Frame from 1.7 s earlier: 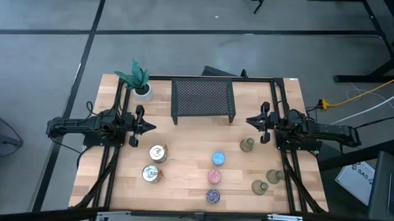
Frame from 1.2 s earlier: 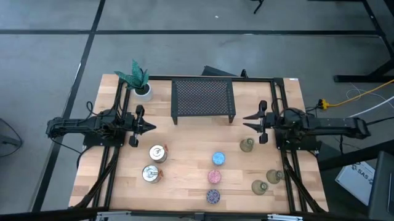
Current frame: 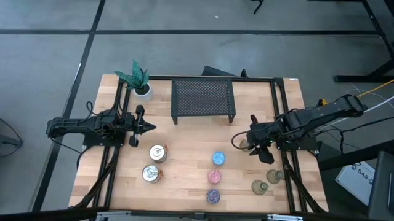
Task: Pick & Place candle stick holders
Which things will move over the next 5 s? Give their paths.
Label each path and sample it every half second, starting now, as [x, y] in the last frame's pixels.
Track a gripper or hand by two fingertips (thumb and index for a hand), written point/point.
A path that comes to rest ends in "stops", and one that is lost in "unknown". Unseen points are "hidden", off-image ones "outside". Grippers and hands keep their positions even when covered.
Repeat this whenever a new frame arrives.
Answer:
green glass candlestick holder: [247, 145] [247, 145] [247, 145] [247, 145] hidden hidden [244, 143] [237, 119] [230, 95] [226, 81] [225, 82]
robot's right gripper: [250, 155]/[249, 150] [252, 147]/[251, 141] [250, 147]/[251, 142] [250, 147]/[250, 143] [250, 146]/[250, 144] [252, 146]/[252, 145] [248, 140]/[248, 139] [240, 113]/[240, 112] [232, 87]/[232, 86] [230, 77]/[230, 76] [227, 78]/[227, 77]

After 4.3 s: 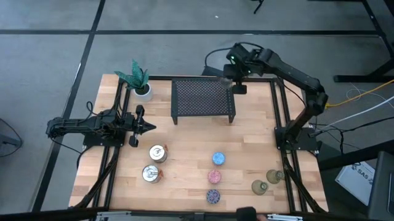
human hand: [258, 220]/[257, 215] [256, 219]/[253, 214] [254, 219]/[249, 212] [253, 220]/[248, 214] [254, 220]/[249, 214] [254, 220]/[250, 214] [255, 220]/[251, 215] [255, 220]/[251, 215] outside outside outside
robot's right gripper: [231, 77]/[231, 76] [228, 77]/[228, 76] [227, 78]/[227, 77] [226, 80]/[226, 78] [226, 80]/[226, 78] [227, 81]/[227, 79] [226, 82]/[227, 77] [225, 78]/[225, 72] [226, 92]/[225, 87] [228, 105]/[228, 100] [228, 111]/[227, 106]

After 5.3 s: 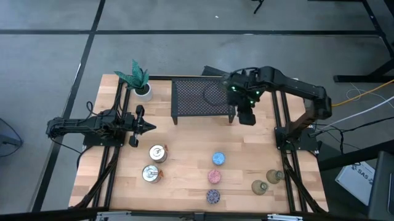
robot's right gripper: [238, 116]/[238, 111] [245, 130]/[245, 126] [249, 145]/[250, 140] [260, 165]/[261, 160] [276, 180]/[277, 174] [282, 185]/[283, 180] [280, 184]/[280, 178] [279, 180]/[279, 175] [278, 178]/[279, 172] [273, 174]/[274, 170] [268, 168]/[269, 167]

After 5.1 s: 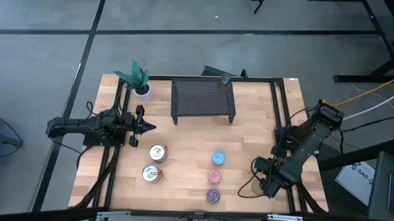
green glass candlestick holder: hidden hidden hidden hidden hidden hidden hidden hidden [224, 120] [225, 109] [225, 99]
robot's right gripper: [267, 167]/[268, 165] [256, 157]/[256, 156] [240, 141]/[241, 140] [238, 138]/[238, 137] [234, 143]/[234, 141] [235, 143]/[235, 142] [232, 139]/[232, 138] [228, 126]/[228, 125] [229, 116]/[229, 114] [230, 101]/[230, 99] [230, 97]/[230, 95]

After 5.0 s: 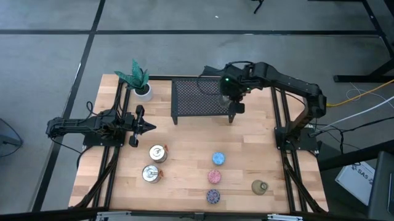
robot's right gripper: [230, 97]/[230, 95] [233, 106]/[233, 105] [231, 97]/[230, 96] [229, 93]/[229, 92] [229, 93]/[228, 92] [229, 94]/[228, 90] [230, 92]/[229, 87] [235, 100]/[234, 95] [237, 122]/[236, 117] [237, 143]/[237, 138] [239, 156]/[239, 151]

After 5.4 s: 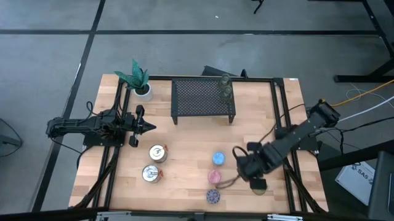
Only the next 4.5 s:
robot's right gripper: [251, 172]/[251, 167] [259, 190]/[258, 185] [265, 200]/[264, 195] [273, 206]/[272, 200] [275, 200]/[274, 195] [269, 195]/[268, 189] [266, 191]/[265, 186] [264, 189]/[263, 186] [259, 185]/[258, 183] [252, 180]/[252, 179]

